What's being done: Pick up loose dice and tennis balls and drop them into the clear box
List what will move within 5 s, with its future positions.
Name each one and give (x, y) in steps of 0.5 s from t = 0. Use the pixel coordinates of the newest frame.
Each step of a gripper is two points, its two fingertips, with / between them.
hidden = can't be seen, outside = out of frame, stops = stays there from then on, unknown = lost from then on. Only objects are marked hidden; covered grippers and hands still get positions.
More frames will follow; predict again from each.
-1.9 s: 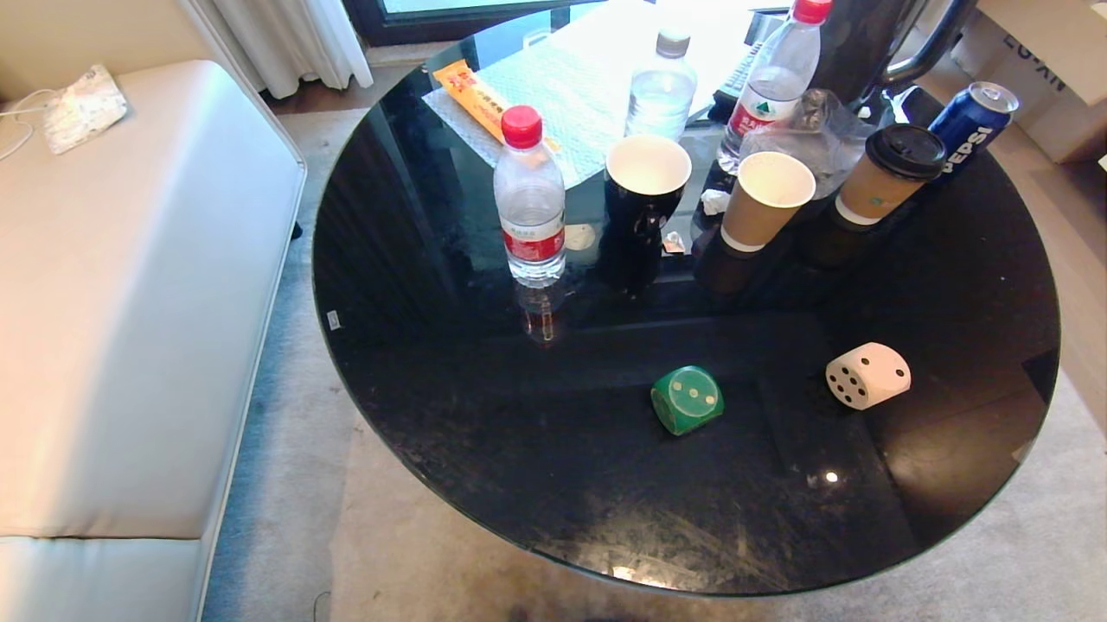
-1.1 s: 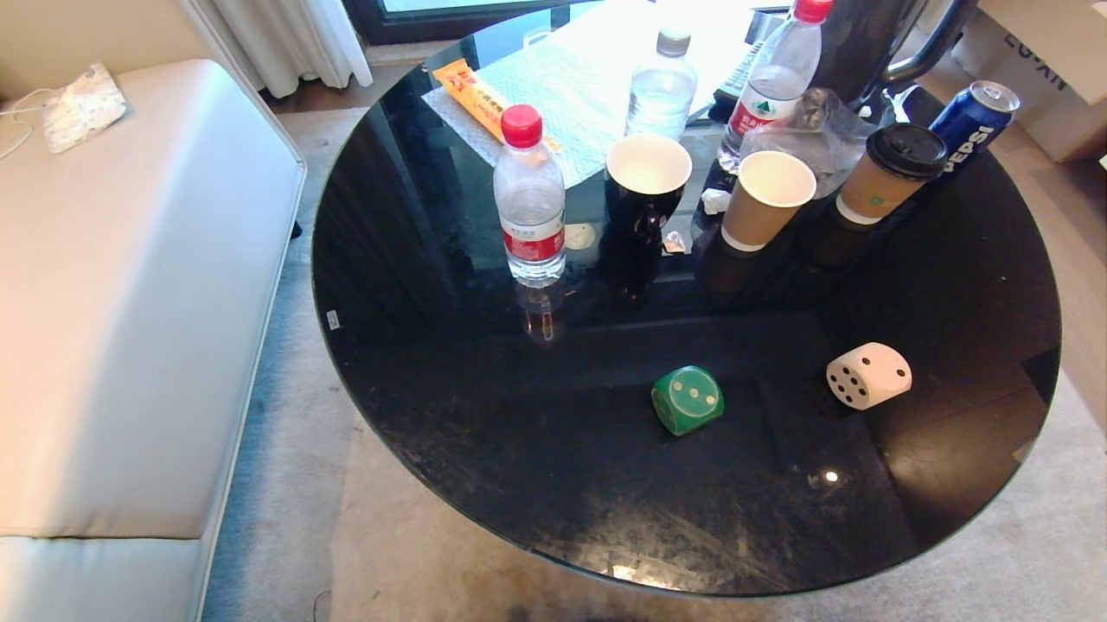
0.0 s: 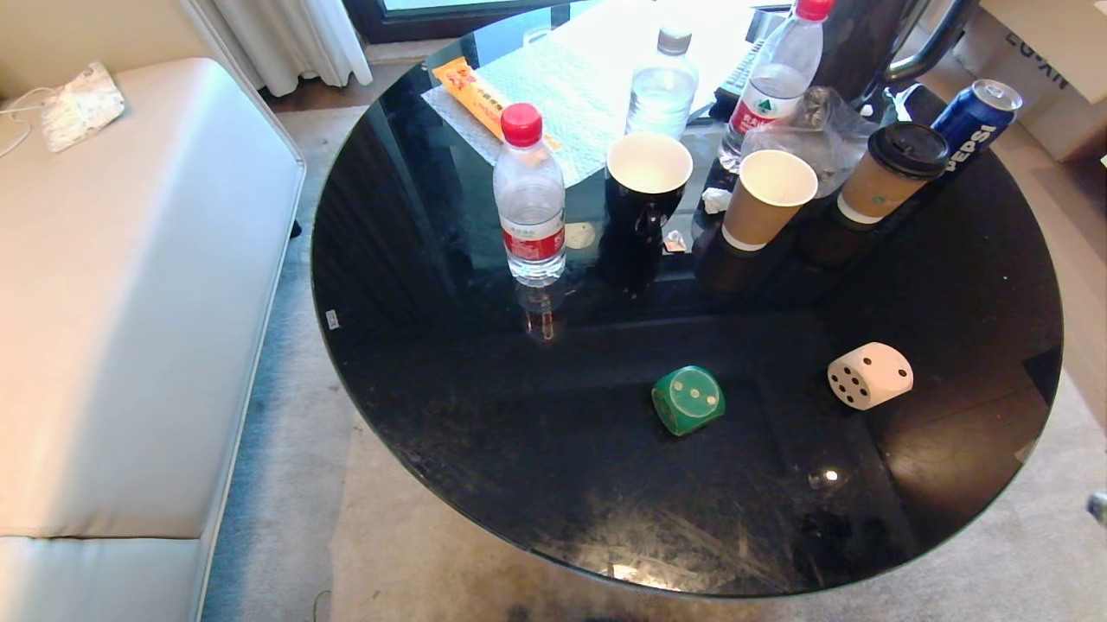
white die with black dots: (868, 375) (884, 395) (899, 416) (914, 433) (929, 439) (943, 444) (943, 444) (944, 442) (953, 441) (999, 475) (1052, 529)
robot's right gripper: (1094, 494)/(1096, 494) (915, 394)/(922, 394) (866, 375)/(918, 363) (858, 382)/(924, 360) (897, 393)/(978, 377) (910, 459)/(992, 437) (899, 466)/(979, 442) (889, 454)/(968, 430) (909, 451)/(950, 439) (950, 474)/(995, 462) (1031, 572)/(1085, 564)

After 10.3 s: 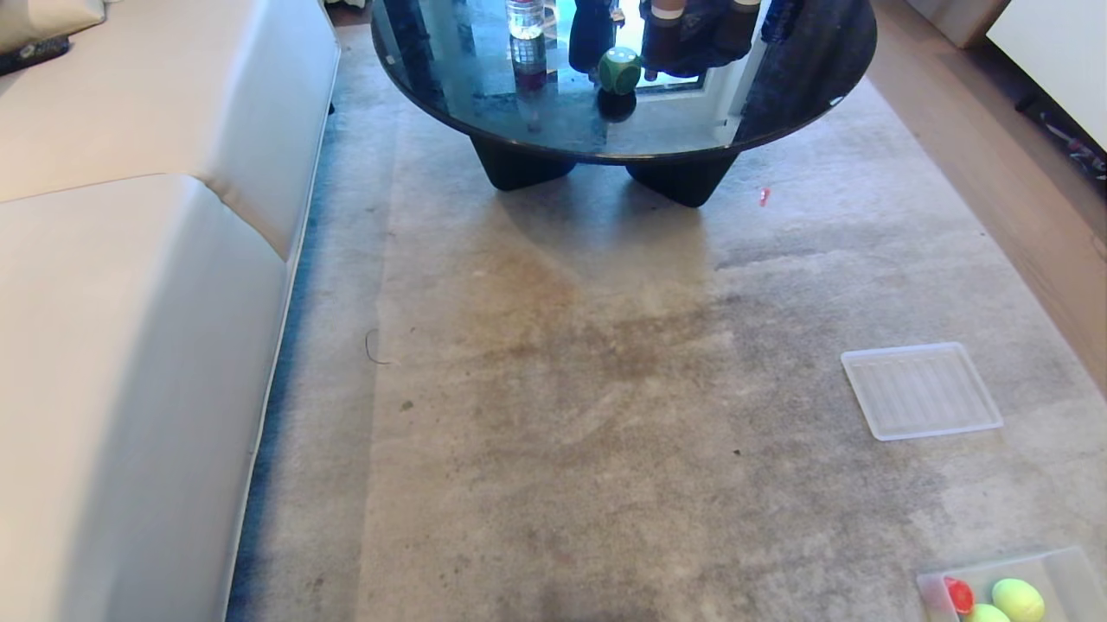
yellow-green tennis ball: (1017, 600) (1008, 575) (1008, 572) (942, 507) (840, 434) (738, 383) (732, 380) (737, 370) (747, 347) (764, 324) (781, 300)

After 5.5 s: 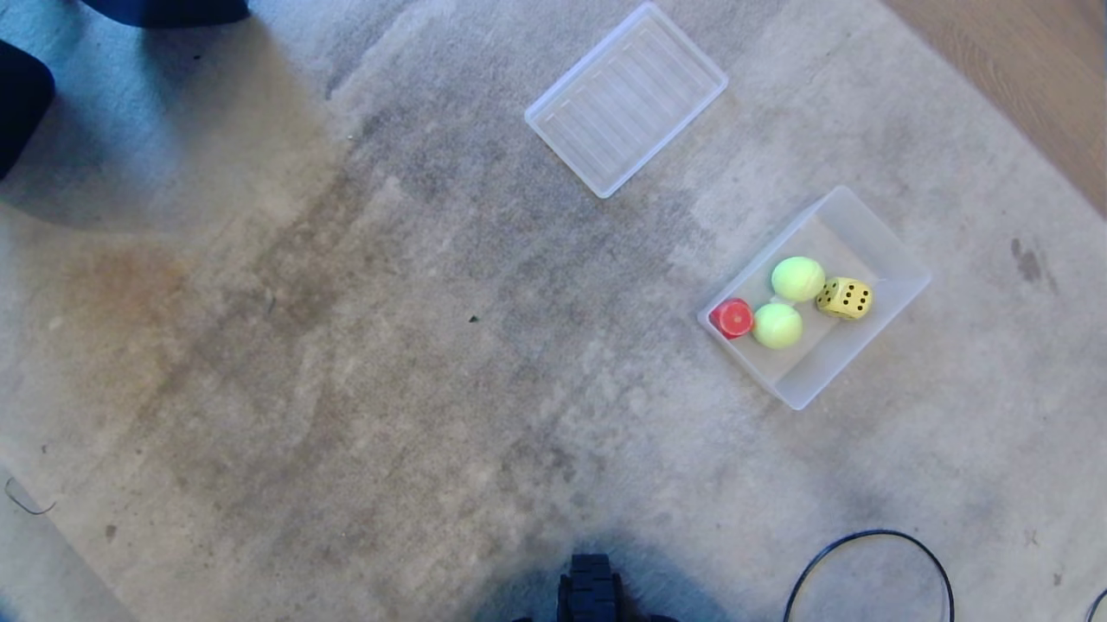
white die with black dots: hidden hidden hidden hidden (977, 327) (910, 278) (868, 265) (834, 236) stops
robot's right gripper: outside outside outside outside (946, 321)/(992, 338) (882, 275)/(917, 295) (876, 230)/(909, 256) (878, 212)/(927, 252) (959, 293)/(1000, 322) (1104, 506)/(1105, 507) outside

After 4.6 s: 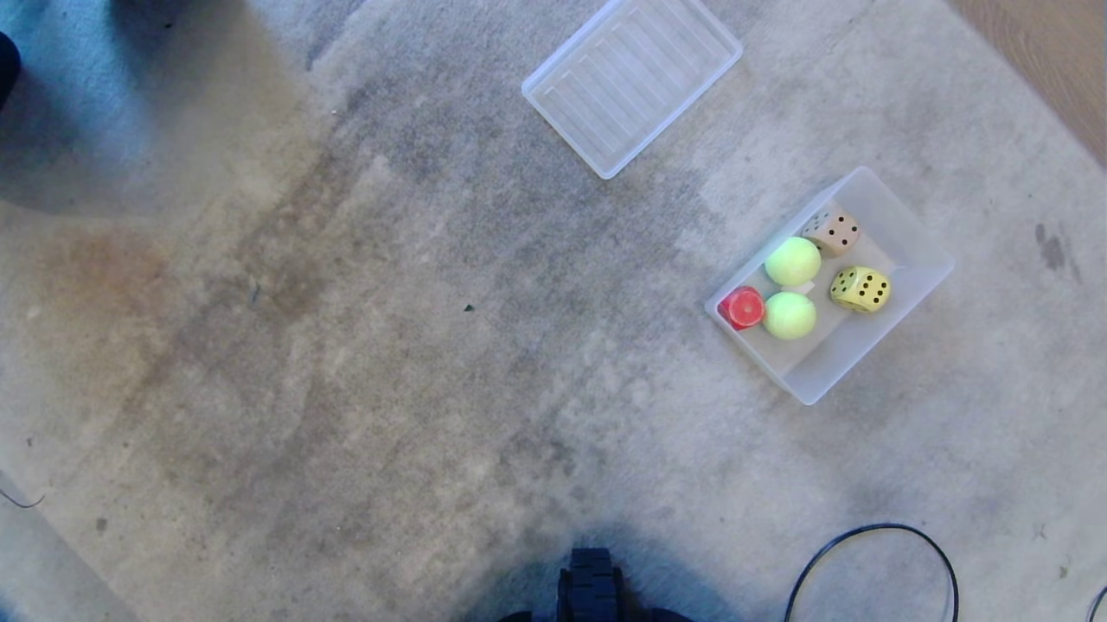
white die with black dots: (830, 232) (830, 232) (830, 232) (830, 232) (827, 235) (806, 257) (785, 283) (768, 309) (753, 335) (742, 361) (734, 386)
yellow-green tennis ball: (792, 261) (792, 261) (792, 261) (792, 261) (791, 264) (771, 284) (753, 308) (739, 332) (728, 356) (719, 381) (712, 404)

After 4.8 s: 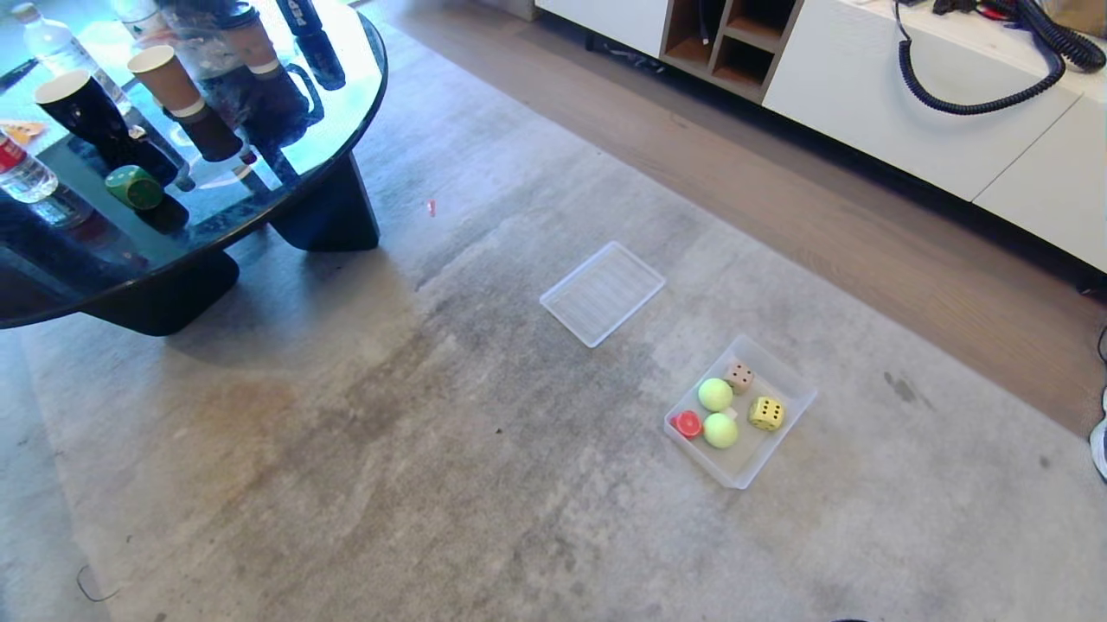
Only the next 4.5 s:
white die with black dots: (737, 377) (730, 401) (725, 425) (722, 454) (720, 474) (720, 489) (730, 494) (810, 532) (896, 576) hidden
yellow-green tennis ball: (714, 394) (709, 418) (704, 442) (702, 468) (701, 488) (701, 503) (711, 507) (786, 542) (867, 582) hidden

